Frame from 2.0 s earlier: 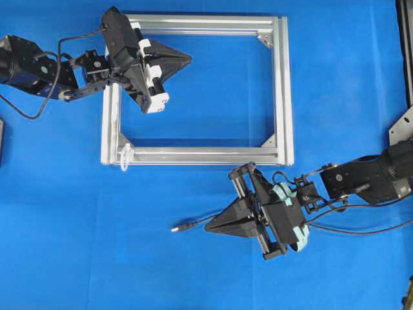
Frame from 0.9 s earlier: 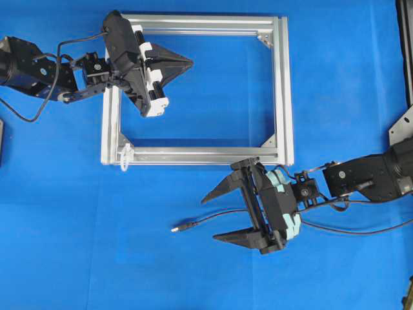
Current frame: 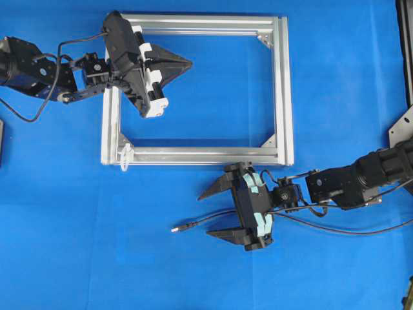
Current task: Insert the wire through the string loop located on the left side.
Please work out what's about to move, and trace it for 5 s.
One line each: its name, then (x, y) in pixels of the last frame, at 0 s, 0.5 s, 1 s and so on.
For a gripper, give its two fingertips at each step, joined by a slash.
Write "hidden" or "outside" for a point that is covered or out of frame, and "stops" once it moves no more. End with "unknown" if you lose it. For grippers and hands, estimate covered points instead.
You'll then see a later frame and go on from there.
black wire with USB plug: (294, 220) (293, 218) (294, 218) (296, 215) (297, 214) (297, 214) (296, 208) (296, 200) (295, 191) (287, 188) (279, 185)
robot's right gripper: (206, 238)/(199, 199) (202, 221)/(202, 217) (202, 220)/(202, 219) (211, 217)/(211, 216) (214, 217)/(214, 216) (214, 217)/(214, 216) (214, 216)/(214, 216) (214, 216)/(214, 215) (209, 179)/(209, 178) (210, 162)/(210, 161) (176, 166)/(176, 166)

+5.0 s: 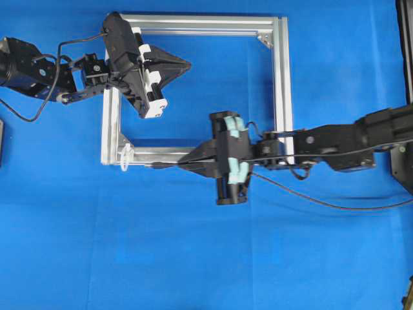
black wire with USB plug: (279, 185) (272, 181) (272, 181) (272, 181) (272, 181) (265, 184) (258, 187) (254, 189) stops
robot's left gripper: (186, 68)/(187, 70) (186, 68)/(187, 71) (186, 68)/(187, 70) (186, 68)/(187, 71) (186, 68)/(187, 71) (186, 68)/(187, 71) (186, 68)/(186, 70) (184, 68)/(185, 70) (183, 68)/(184, 71) (151, 64)/(151, 66) (96, 75)/(97, 78)
robot's right gripper: (177, 166)/(177, 166) (165, 160)/(165, 159) (165, 160)/(165, 159) (165, 160)/(165, 159) (165, 160)/(165, 159) (155, 160)/(155, 159) (131, 159)/(131, 159) (128, 159)/(128, 159) stops

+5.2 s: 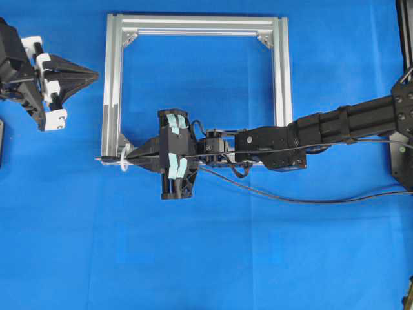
black wire with USB plug: (254, 190) (254, 190) (254, 190) (254, 190) (254, 189) (254, 189) (254, 189) (254, 189) (254, 189) (254, 189) (242, 187)
robot's left gripper: (90, 78)/(91, 80) (83, 129)/(83, 132) (78, 137)/(78, 140) (81, 118)/(75, 164) (101, 131)/(99, 172) (109, 134)/(107, 174) (109, 134)/(107, 174) (108, 146)/(107, 164) (108, 153)/(108, 159) (108, 153)/(108, 159) (87, 150)/(87, 156)
robot's right gripper: (125, 160)/(126, 156) (126, 159)/(126, 155) (126, 159)/(126, 155) (126, 158)/(126, 155) (126, 156)/(126, 152) (125, 156)/(126, 152) (126, 156)/(126, 152) (126, 156)/(126, 152) (125, 158)/(126, 149) (125, 175)/(128, 133) (129, 175)/(132, 134)

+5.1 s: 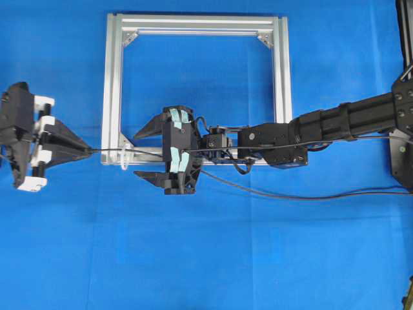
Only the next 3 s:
black wire with USB plug: (239, 187) (223, 194) (219, 192) (216, 191) (222, 194) stops
robot's left gripper: (83, 149)/(82, 155) (52, 146)/(51, 152) (35, 138)/(34, 144) (36, 137)/(35, 144) (40, 118)/(32, 163) stops
robot's right gripper: (130, 175)/(133, 134) (130, 175)/(133, 134) (130, 175)/(133, 134) (130, 175)/(134, 134) (130, 175)/(133, 134) (120, 169)/(124, 123) (118, 156)/(122, 107)

